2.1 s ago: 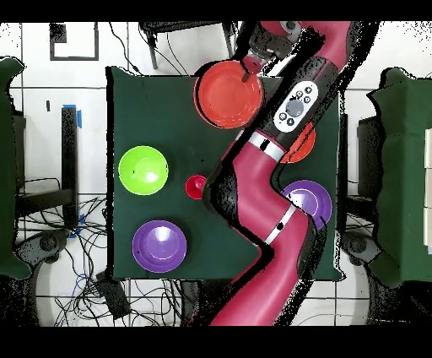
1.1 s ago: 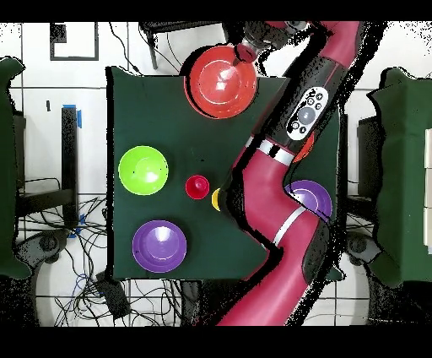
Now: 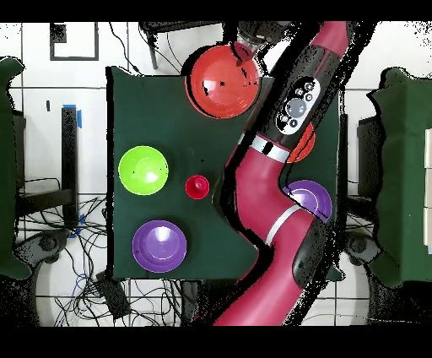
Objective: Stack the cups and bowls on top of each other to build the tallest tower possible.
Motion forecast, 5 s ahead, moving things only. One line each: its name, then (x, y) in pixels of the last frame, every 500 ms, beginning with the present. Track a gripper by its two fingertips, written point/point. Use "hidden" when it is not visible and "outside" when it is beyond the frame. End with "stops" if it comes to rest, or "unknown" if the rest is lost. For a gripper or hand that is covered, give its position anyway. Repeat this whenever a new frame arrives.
large orange-red bowl: (222, 82) (225, 84) (230, 85) (231, 81) (227, 77) (223, 76) (220, 77) (219, 79) (219, 81) (221, 78) (224, 74)
gripper: (239, 63)/(239, 63) (244, 66)/(244, 66) (251, 70)/(251, 70) (252, 65)/(252, 65) (249, 61)/(249, 61) (243, 62)/(243, 62) (240, 62)/(240, 62) (238, 65)/(238, 65) (237, 67)/(237, 67) (240, 61)/(240, 61) (242, 58)/(242, 58)

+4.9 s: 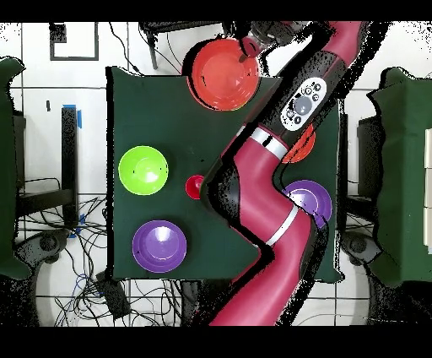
large orange-red bowl: (223, 74) (225, 75) (226, 78) (229, 83) (230, 86) (230, 90) (230, 93) (227, 97) (226, 100) stops
gripper: (242, 58)/(242, 58) (244, 60)/(244, 60) (246, 64)/(246, 64) (248, 69)/(248, 69) (250, 73)/(250, 73) (249, 79)/(249, 79) (250, 82)/(250, 82) (246, 86)/(246, 86) (244, 88)/(244, 88) (243, 89)/(243, 89) (240, 85)/(240, 85)

